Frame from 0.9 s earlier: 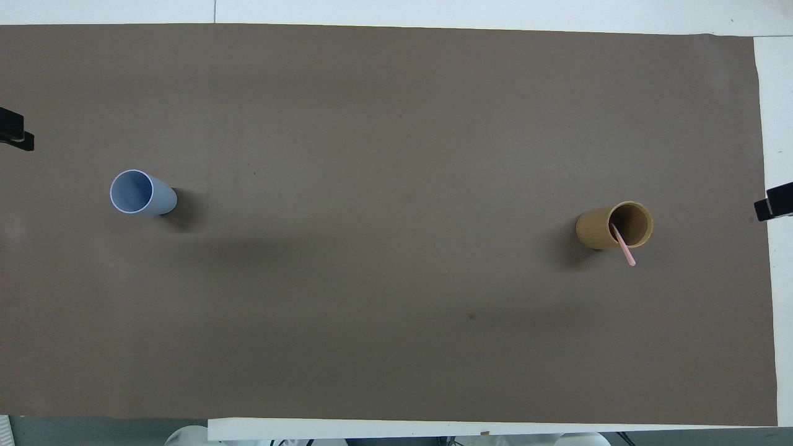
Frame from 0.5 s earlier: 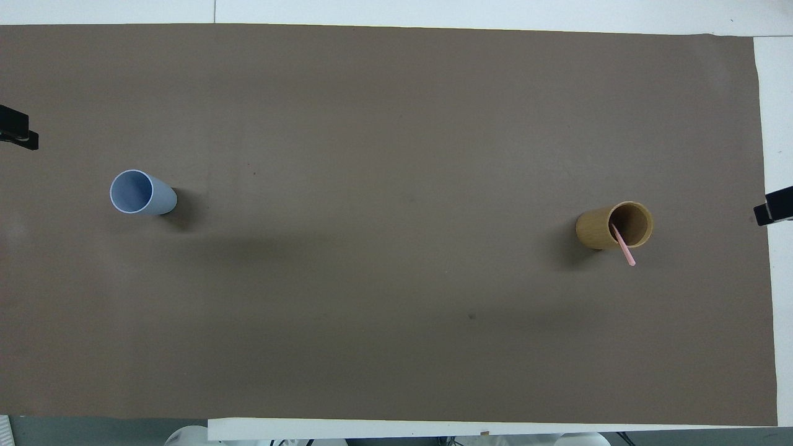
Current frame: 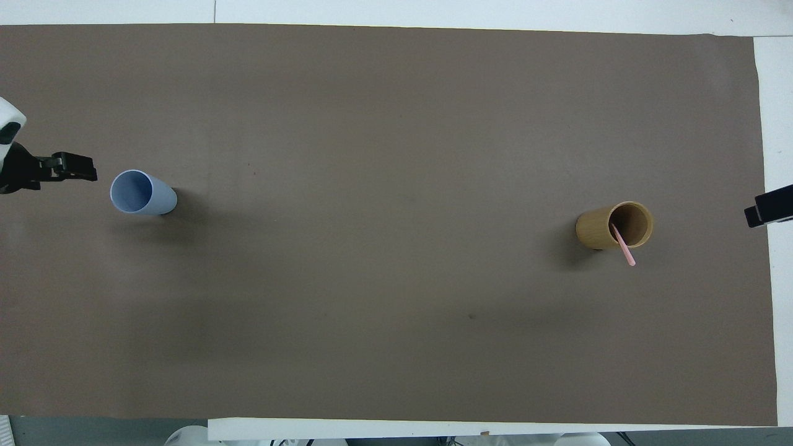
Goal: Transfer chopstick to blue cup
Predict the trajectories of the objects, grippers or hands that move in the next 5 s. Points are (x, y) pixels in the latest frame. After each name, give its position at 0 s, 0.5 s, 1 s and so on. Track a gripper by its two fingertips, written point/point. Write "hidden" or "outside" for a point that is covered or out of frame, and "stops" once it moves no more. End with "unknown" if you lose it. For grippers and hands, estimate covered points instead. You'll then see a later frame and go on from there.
blue cup: (143, 193) (144, 193) (162, 183) (323, 199) (351, 209) (347, 211) (347, 211) (347, 211) hidden (347, 211) (347, 211)
pink chopstick: (622, 243) (622, 243) (622, 243) (622, 243) (622, 243) (613, 242) (646, 244) (553, 226) (366, 246) (341, 246) (346, 244)
tan wooden cup: (615, 225) (615, 225) (615, 225) (615, 225) (615, 225) (586, 227) (603, 221) hidden (603, 221) stops
robot's left gripper: (87, 174)/(33, 182) (119, 197)/(85, 204) (144, 186)/(141, 187) (306, 205)/(303, 206) (332, 213)/(330, 214) (337, 198)/(306, 208) (162, 158)/(88, 182) (15, 154)/outside (25, 156)/outside stops
robot's right gripper: outside/(753, 217) outside/(723, 215) (650, 245)/(594, 242) (649, 256)/(599, 249) (638, 258)/(605, 254) (623, 257)/(618, 257) (663, 263)/(657, 263) (602, 252)/(595, 253) (349, 274)/(342, 273) (342, 266)/(336, 265) (347, 265)/(341, 264)

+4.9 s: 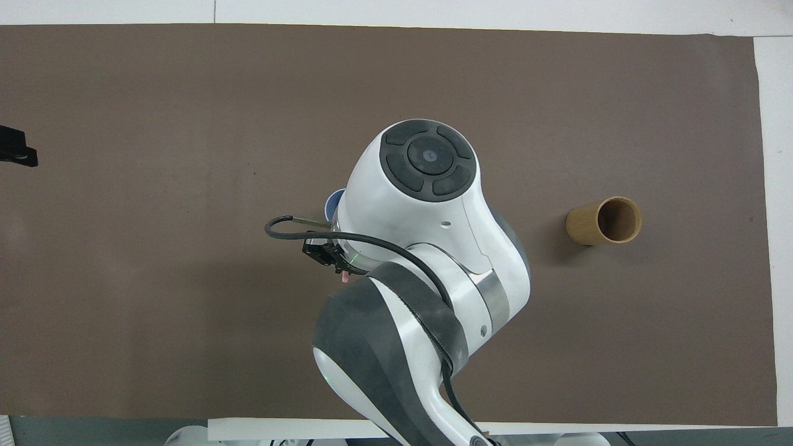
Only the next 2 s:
pink chopstick: (346, 244) hidden (327, 197) stops
robot's right gripper: (347, 269)/(342, 268) (365, 264)/(330, 255) (522, 183)/(457, 171) outside/(708, 201) outside/(729, 198)

